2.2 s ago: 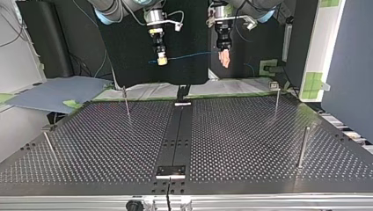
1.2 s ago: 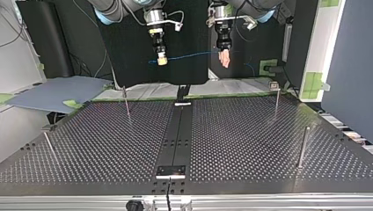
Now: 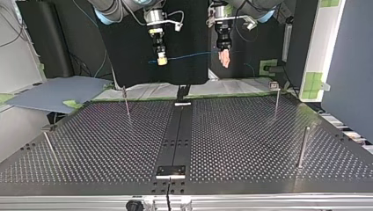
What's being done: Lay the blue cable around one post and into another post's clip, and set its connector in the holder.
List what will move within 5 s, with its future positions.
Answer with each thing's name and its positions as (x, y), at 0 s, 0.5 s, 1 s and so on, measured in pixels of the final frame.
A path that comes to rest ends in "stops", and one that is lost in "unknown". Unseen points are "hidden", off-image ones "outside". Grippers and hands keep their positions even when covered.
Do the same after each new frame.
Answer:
blue cable: (197, 54) (197, 54) (197, 54) (195, 48) (194, 47) (195, 50) (197, 65) (199, 81) (212, 90) (233, 96) (249, 99)
robot's left gripper: (224, 57) (224, 58) (224, 58) (222, 48) (220, 45) (219, 48) (227, 64) (240, 87) (264, 104) (299, 118) (332, 119)
robot's right gripper: (162, 61) (163, 61) (164, 61) (160, 57) (159, 55) (163, 58) (162, 73) (159, 86) (170, 92) (184, 93) (198, 99)

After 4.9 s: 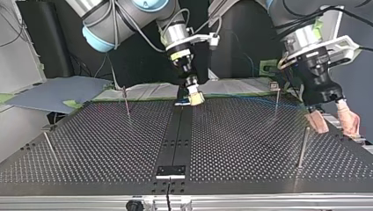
blue cable: (248, 98) (253, 105) (263, 110) (267, 115) (268, 121) (265, 124) (261, 129) (253, 130) (245, 131) (239, 128) (236, 125)
robot's left gripper: (329, 119) (326, 126) (354, 140) (367, 141) outside (362, 153) (349, 154) (330, 151) (317, 146) stops
robot's right gripper: (195, 98) (205, 104) (206, 106) (205, 109) (200, 114) (199, 117) (201, 124) (196, 126) (185, 125) (174, 111) (162, 102)

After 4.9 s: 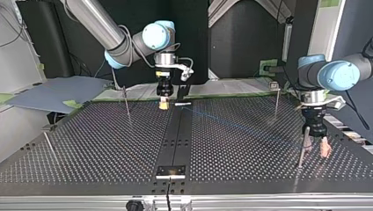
blue cable: (237, 126) (232, 119) (229, 109) (227, 102) (232, 93) (228, 90) (221, 89) (213, 97) (213, 98) (220, 93) (226, 87)
robot's right gripper: (165, 103) (153, 92) (147, 74) (135, 60) (123, 55) (112, 63) (101, 76) (89, 78) (91, 79) (103, 80) (107, 80)

